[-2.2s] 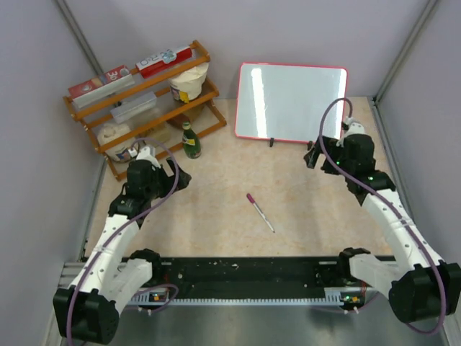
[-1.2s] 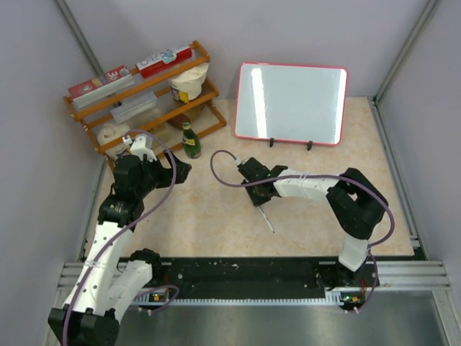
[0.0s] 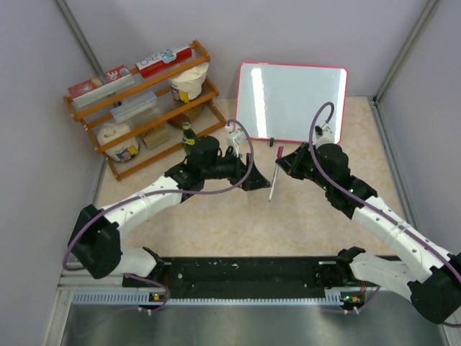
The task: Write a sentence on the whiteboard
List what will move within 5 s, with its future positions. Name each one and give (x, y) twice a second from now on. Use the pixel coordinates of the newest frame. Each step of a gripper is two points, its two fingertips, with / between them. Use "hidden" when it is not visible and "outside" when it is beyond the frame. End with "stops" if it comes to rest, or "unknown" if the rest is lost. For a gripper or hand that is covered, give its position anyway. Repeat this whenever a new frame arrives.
white marker with magenta cap: (275, 174) (277, 172) (273, 169) (261, 161) (255, 161) (255, 167) (255, 170) (254, 171) (265, 165) (286, 159) (299, 157)
robot's left gripper: (257, 176)/(269, 182) (270, 185)/(275, 187) (272, 186)/(272, 186) (250, 169)/(250, 169) (247, 179)/(247, 179) (247, 184)/(247, 184) (246, 186)/(246, 186) (245, 187)/(245, 187) (237, 172)/(244, 184) (231, 167)/(242, 178) (226, 163)/(242, 174)
robot's right gripper: (279, 160)/(279, 160) (282, 159)/(282, 159) (278, 156)/(290, 161) (274, 148)/(288, 148) (260, 167)/(263, 161) (253, 171)/(255, 168) (250, 172)/(250, 171) (250, 173)/(250, 173) (256, 164)/(256, 164) (282, 158)/(282, 158) (284, 160)/(284, 160)

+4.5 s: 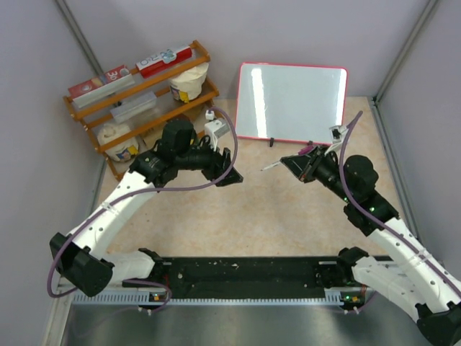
white marker with magenta cap: (287, 159) (300, 157) (312, 158) (317, 167) (320, 170) (321, 173) (321, 174) (322, 175) (322, 176) stops
red-framed whiteboard: (291, 103) (291, 103) (291, 103) (291, 103) (291, 103) (291, 103) (291, 103) (291, 104) (289, 108) (283, 123) (277, 142)
robot's left gripper: (231, 167)/(242, 178) (226, 163)/(242, 174) (234, 164)/(251, 169) (247, 149)/(267, 153) (257, 144)/(276, 149) (264, 146)/(278, 150) (267, 142)/(276, 143) (271, 143)/(271, 143) (266, 147)/(266, 147) (260, 163)/(261, 163) (256, 186)/(257, 186)
robot's right gripper: (283, 158)/(283, 158) (285, 159)/(285, 159) (307, 156)/(307, 156) (316, 168)/(316, 168) (317, 171)/(318, 171) (318, 172)/(318, 172) (318, 172)/(318, 172) (318, 175)/(318, 175) (318, 176)/(318, 176) stops

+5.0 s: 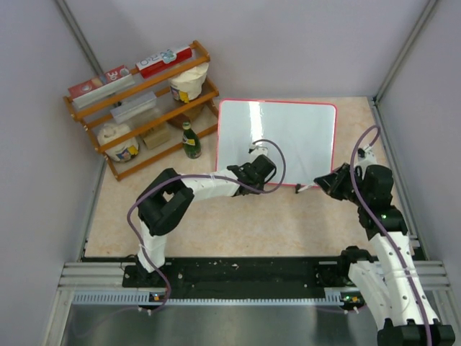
red-framed whiteboard: (277, 143) (275, 151) (274, 156) (274, 156) (274, 156) (274, 156) (274, 156) (276, 156) (278, 156) (280, 157) (279, 162)
robot's left gripper: (256, 187)/(257, 187) (256, 201)/(257, 201) (258, 207)/(263, 209) (249, 217)/(265, 222) (231, 191)/(251, 196) (200, 173)/(216, 169) (212, 167)/(222, 164) (222, 159)/(226, 159) (229, 159)/(229, 159) (234, 161)/(234, 161) (232, 169)/(232, 169)

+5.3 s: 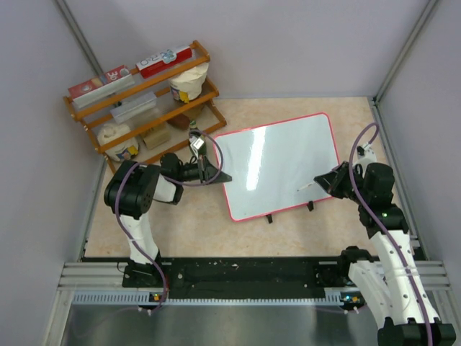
white marker with magenta cap: (321, 179) (321, 179) (321, 179) (321, 179) (321, 179) (321, 177) (321, 173) (321, 169) stops
red-framed whiteboard: (278, 167) (279, 172) (279, 172) (279, 172) (279, 172) (282, 172) (282, 172) (285, 177) (287, 184) stops
robot's left gripper: (231, 178)/(231, 178) (230, 183)/(230, 183) (226, 187)/(231, 190) (219, 177)/(230, 183) (226, 166)/(233, 169) (233, 173)/(233, 173) (233, 176)/(233, 176) (237, 182)/(237, 182) (238, 193)/(238, 193) (234, 192)/(237, 194) (223, 188)/(232, 193)
robot's right gripper: (317, 178)/(318, 178) (318, 178)/(318, 178) (318, 178)/(318, 178) (317, 178)/(317, 178) (317, 178)/(317, 178) (317, 177)/(318, 177) (317, 173)/(318, 173) (318, 168)/(318, 168) stops

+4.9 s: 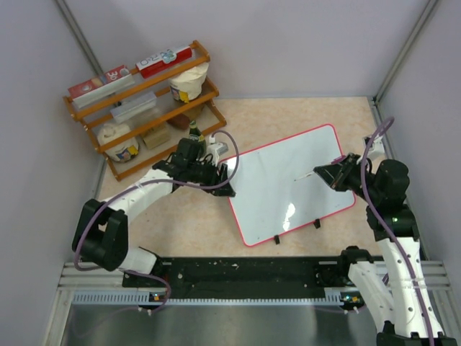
white marker with magenta cap: (320, 168) (318, 169) (319, 188) (316, 189) (313, 186) (311, 177) (307, 164) (305, 158) (299, 160) (287, 163) (275, 160)
robot's left gripper: (226, 189)/(234, 194) (207, 183)/(221, 189) (197, 194)/(213, 200) (200, 204)/(215, 208) (202, 196)/(218, 199) (205, 187)/(218, 187) (226, 188)/(234, 189) (239, 186)/(240, 186) (235, 187)/(235, 187) (232, 188)/(233, 188) (232, 189)/(232, 189)
robot's right gripper: (317, 168)/(317, 168) (315, 168)/(315, 168) (315, 186)/(315, 186) (310, 190)/(310, 190) (310, 186)/(310, 186) (309, 176)/(309, 176) (303, 164)/(303, 164) (300, 156)/(300, 156) (297, 158)/(297, 158) (283, 162)/(283, 162) (271, 158)/(271, 158)

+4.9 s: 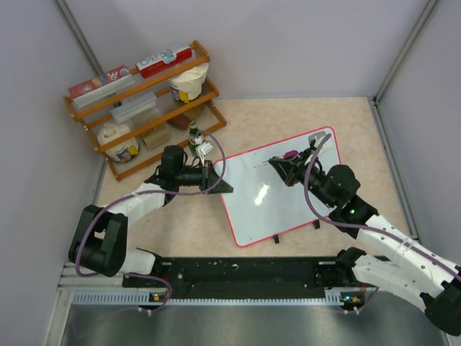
white marker with magenta cap: (276, 160) (268, 159) (261, 156) (258, 155) (256, 158) (256, 159) (258, 161) (259, 163) (258, 163) (260, 161) (262, 157)
robot's right gripper: (271, 158)/(272, 158) (264, 157)/(264, 157) (257, 155)/(257, 155) (254, 154)/(254, 154) (252, 157)/(252, 156) (252, 159)/(252, 158) (255, 160)/(255, 160) (255, 163)/(255, 163) (252, 163)/(252, 163) (258, 158)/(259, 158) (258, 154)/(258, 154)

